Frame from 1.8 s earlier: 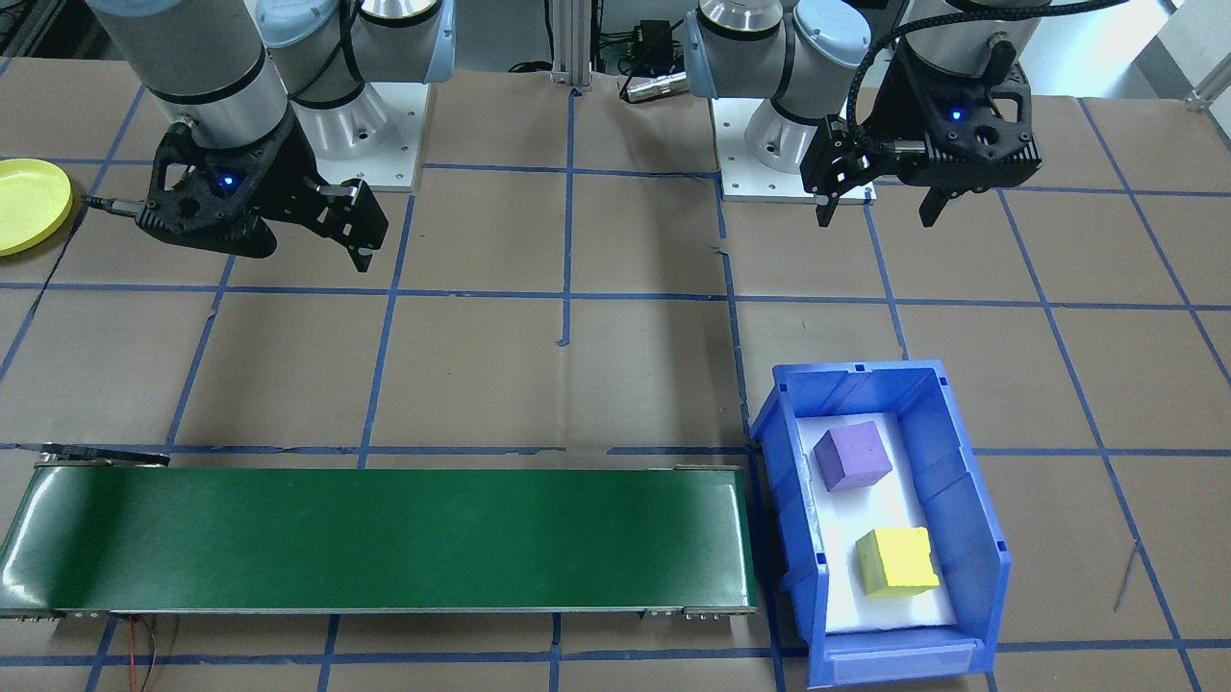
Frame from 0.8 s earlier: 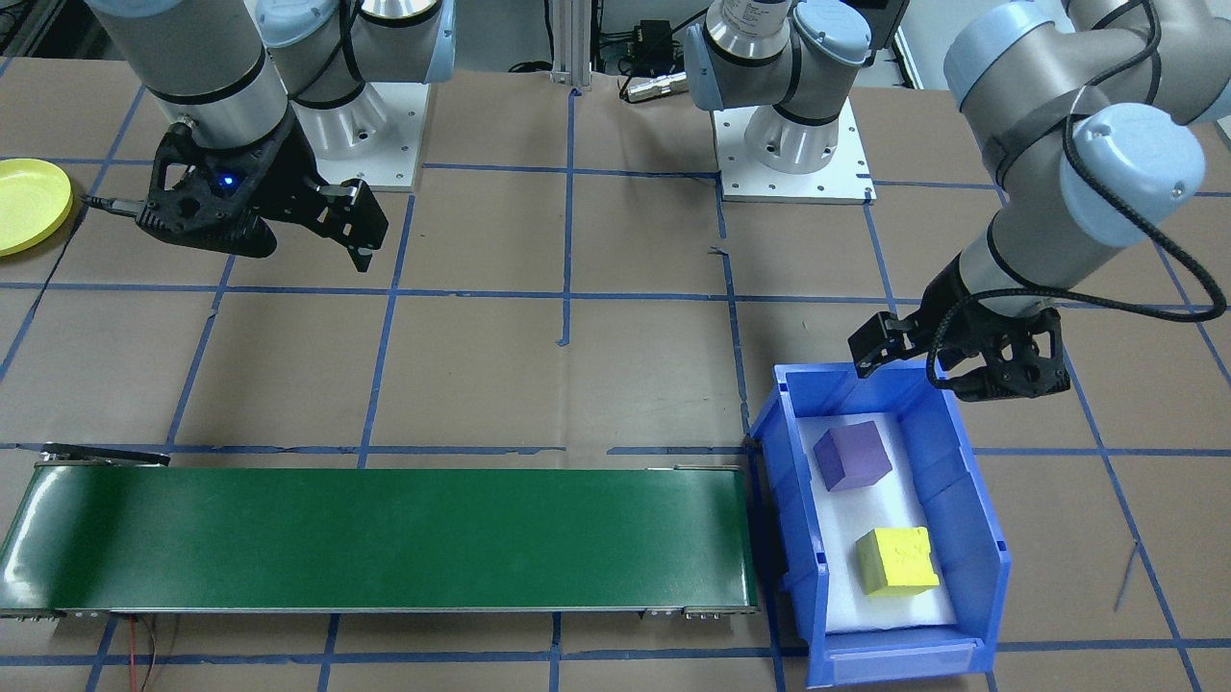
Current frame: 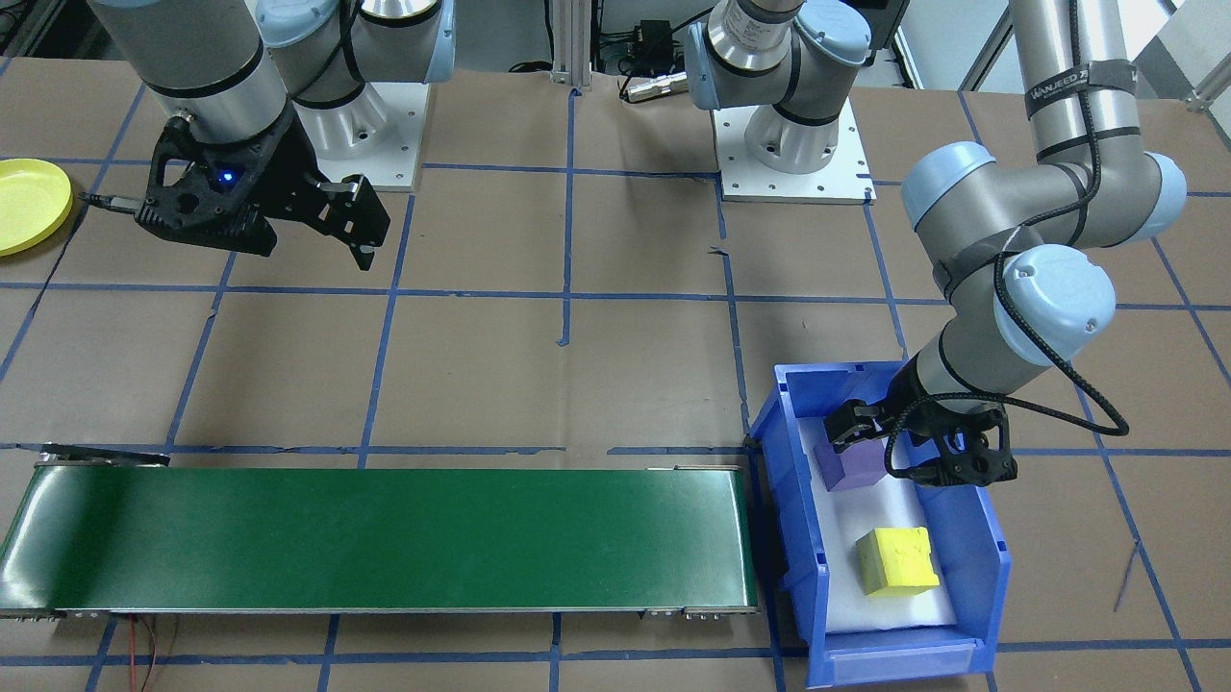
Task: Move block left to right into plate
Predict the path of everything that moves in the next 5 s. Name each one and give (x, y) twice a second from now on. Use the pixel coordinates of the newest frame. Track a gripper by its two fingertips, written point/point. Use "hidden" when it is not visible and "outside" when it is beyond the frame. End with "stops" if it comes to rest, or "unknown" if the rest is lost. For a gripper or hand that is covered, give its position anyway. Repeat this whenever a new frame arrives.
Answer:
purple block: (852, 456) (858, 456) (865, 457) (842, 460) (796, 465) (748, 494) (698, 536) (670, 534) (642, 532) (613, 531) (581, 531)
robot's left gripper: (913, 441)/(840, 448) (878, 456)/(837, 460) (868, 462)/(855, 463) (908, 445)/(893, 446) (848, 442)/(828, 443) (749, 494)/(725, 495) (741, 526)/(667, 525) (737, 518)/(655, 515) (819, 476)/(733, 480) (912, 524)/(828, 530) (955, 559)/(875, 563)
robot's right gripper: (364, 262)/(273, 249) (365, 262)/(274, 249) (365, 259)/(274, 246) (366, 258)/(275, 246) (366, 258)/(275, 246) (366, 258)/(275, 246) (365, 260)/(273, 248) (365, 333)/(273, 325) (385, 450)/(296, 446) (423, 513)/(338, 512) (440, 524)/(358, 527)

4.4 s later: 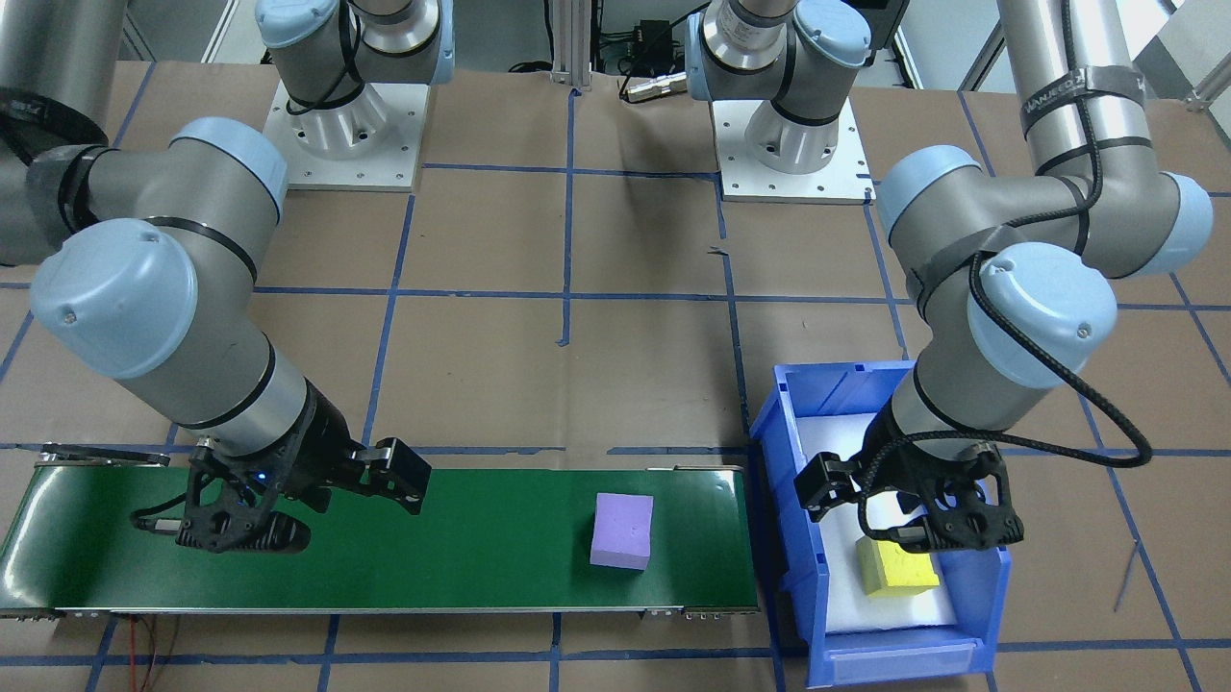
purple block: (621, 531) (589, 531) (557, 531) (525, 531) (493, 531) (460, 532) (428, 533) (397, 535) (330, 526) (200, 496) (129, 481)
yellow block: (896, 561) (896, 562) (896, 563) (896, 563) (879, 533) (861, 503) (826, 485) (746, 504) (692, 515) (685, 517) (663, 517)
robot's left gripper: (899, 507)/(815, 514) (951, 554)/(868, 558) (942, 562)/(868, 565) (902, 566)/(880, 567) (915, 565)/(898, 566) (918, 503)/(901, 504) (826, 477)/(808, 478) (722, 512)/(701, 512) (736, 508)/(660, 505) (753, 464)/(670, 462) (807, 355)/(717, 355)
robot's right gripper: (416, 503)/(330, 501) (438, 522)/(356, 524) (444, 525)/(362, 529) (453, 519)/(374, 524) (450, 522)/(372, 526) (443, 525)/(366, 528) (444, 524)/(369, 526) (425, 532)/(398, 532) (374, 542)/(354, 541) (186, 495)/(163, 498) outside

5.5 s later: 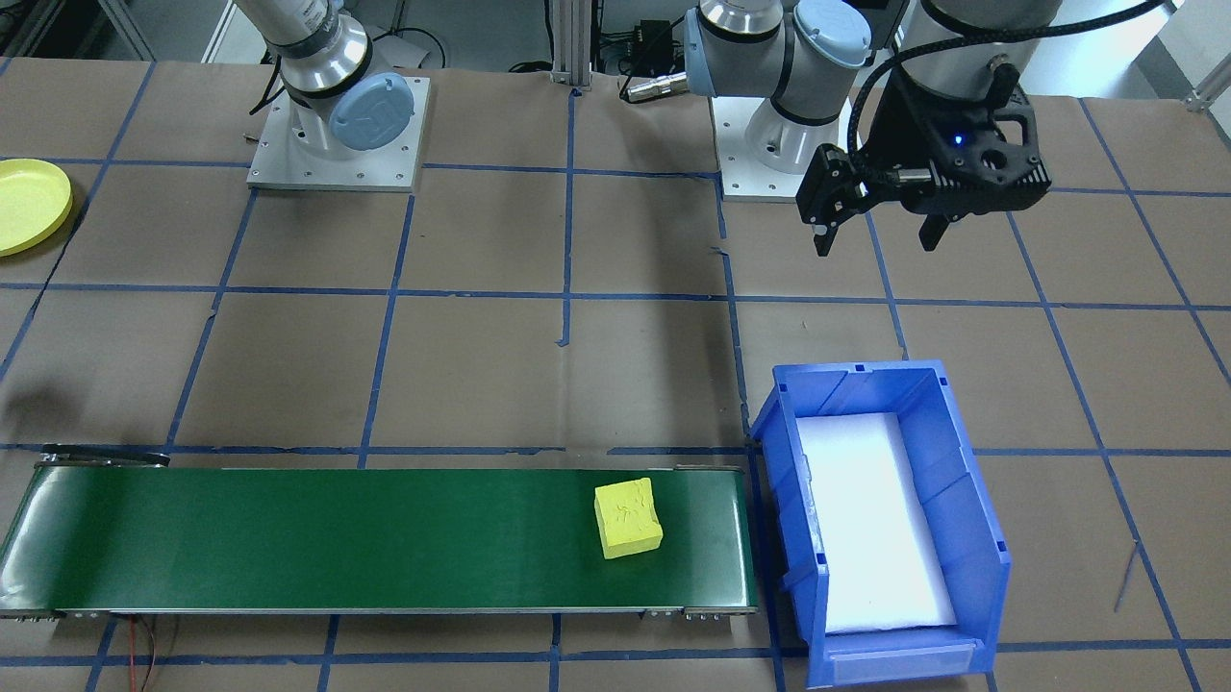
yellow block: (627, 517) (597, 517) (564, 517) (535, 519) (505, 519) (475, 519) (445, 519) (414, 519) (382, 520) (350, 521) (246, 488)
robot's right gripper: outside outside outside outside outside (123, 435)/(38, 445) (285, 478)/(211, 480) (327, 497)/(261, 499) (358, 488)/(292, 492) (367, 489)/(302, 493) (357, 500)/(311, 501)

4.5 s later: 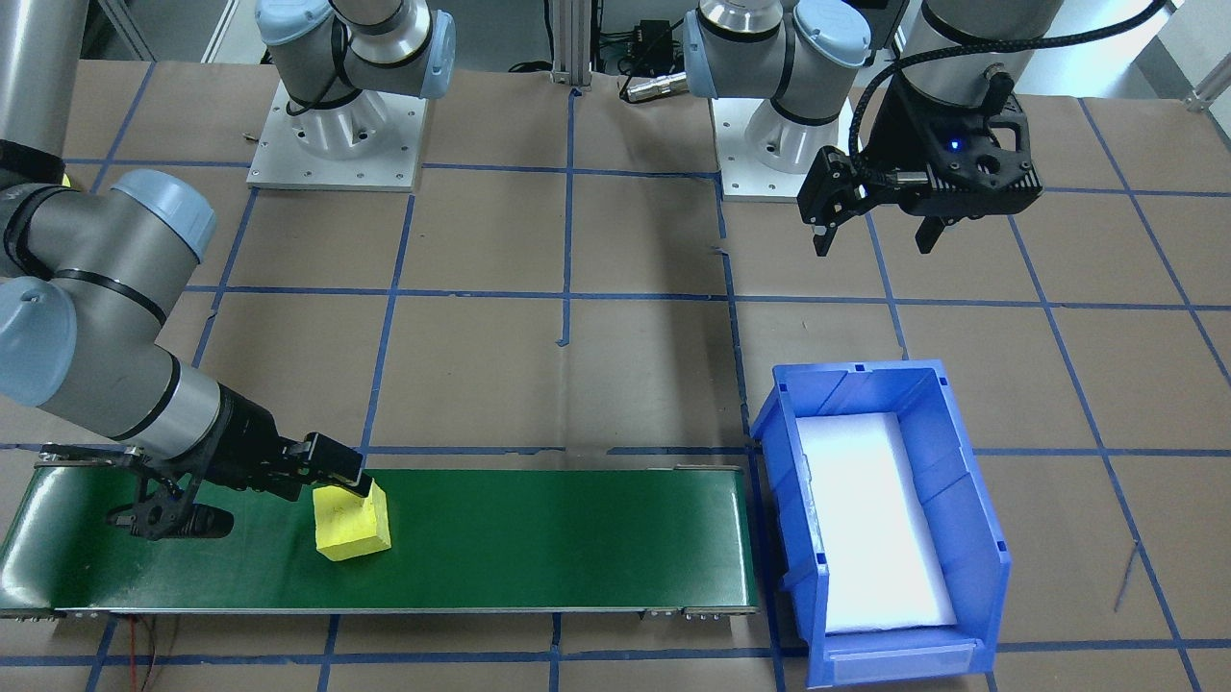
yellow block: (350, 521) (246, 488) (141, 456) (37, 423) (25, 351) (14, 279) (2, 208) (6, 210) hidden hidden hidden
robot's right gripper: (367, 489)/(302, 493) (357, 500)/(311, 501) (272, 499)/(241, 500) (81, 409)/(36, 414) outside outside (8, 190)/outside outside outside (36, 295)/outside (147, 287)/(60, 281)

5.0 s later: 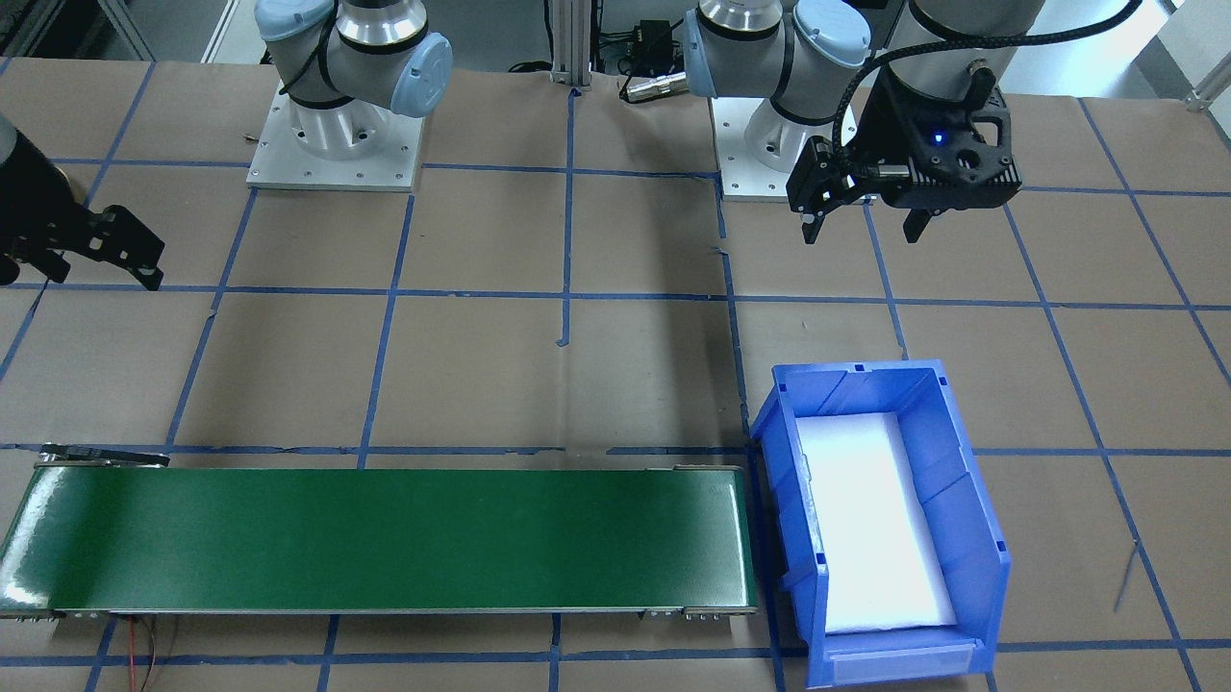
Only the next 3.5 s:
robot's right gripper: (156, 284)/(69, 277) (262, 239)/(165, 225) (354, 236)/(259, 222) (360, 234)/(265, 221) stops

